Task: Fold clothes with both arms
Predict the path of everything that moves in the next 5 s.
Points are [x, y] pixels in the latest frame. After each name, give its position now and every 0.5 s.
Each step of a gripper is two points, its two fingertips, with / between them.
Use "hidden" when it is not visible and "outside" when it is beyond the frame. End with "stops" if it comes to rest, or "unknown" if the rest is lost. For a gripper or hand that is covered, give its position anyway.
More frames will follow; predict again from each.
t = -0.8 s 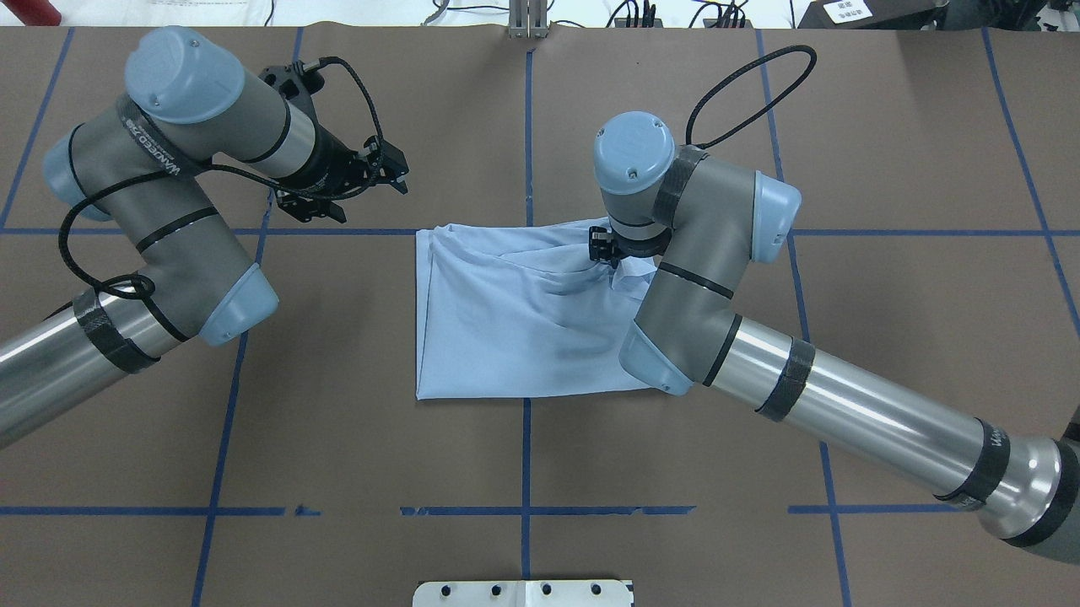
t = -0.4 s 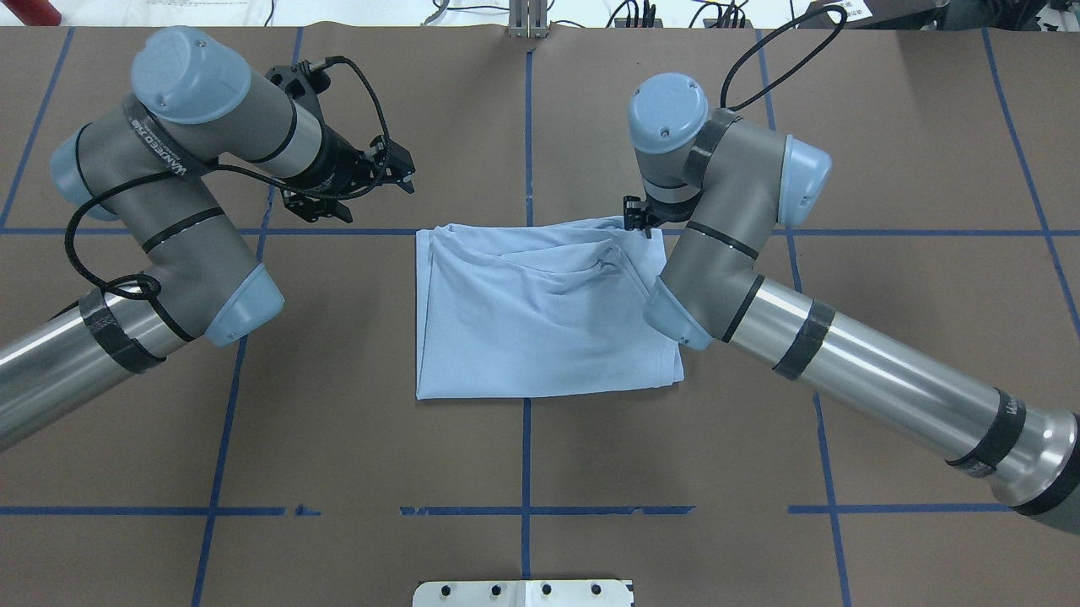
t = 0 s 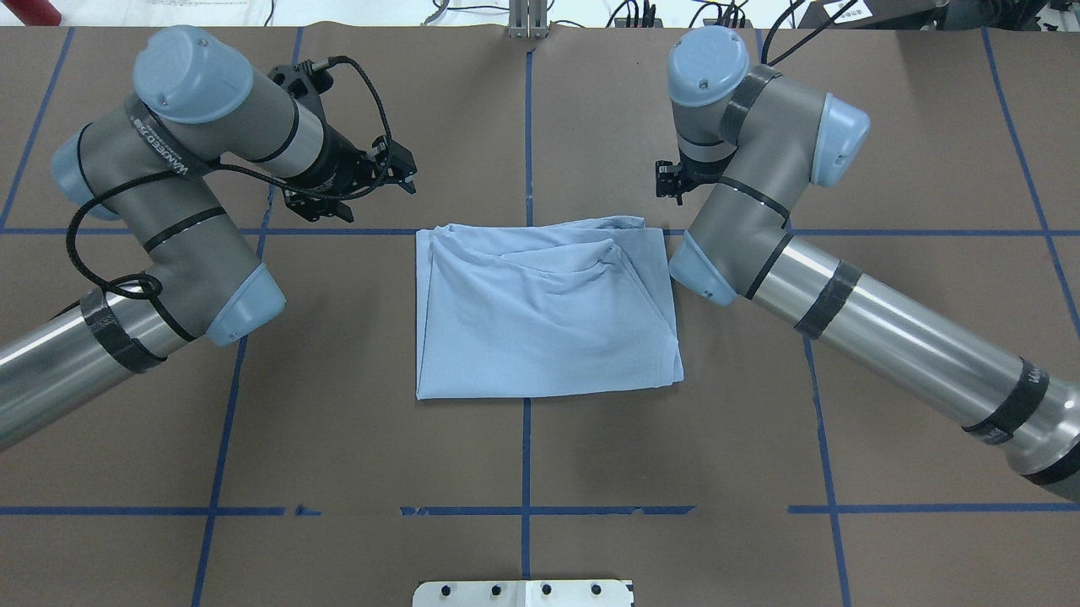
robot's left gripper: [354, 213]/[410, 188] [228, 150]/[289, 142] outside/[52, 101] outside outside outside outside outside outside outside outside
robot's right gripper: [683, 201]/[743, 193] [774, 122]/[838, 112] [986, 107]/[1052, 95] outside outside outside outside outside stops

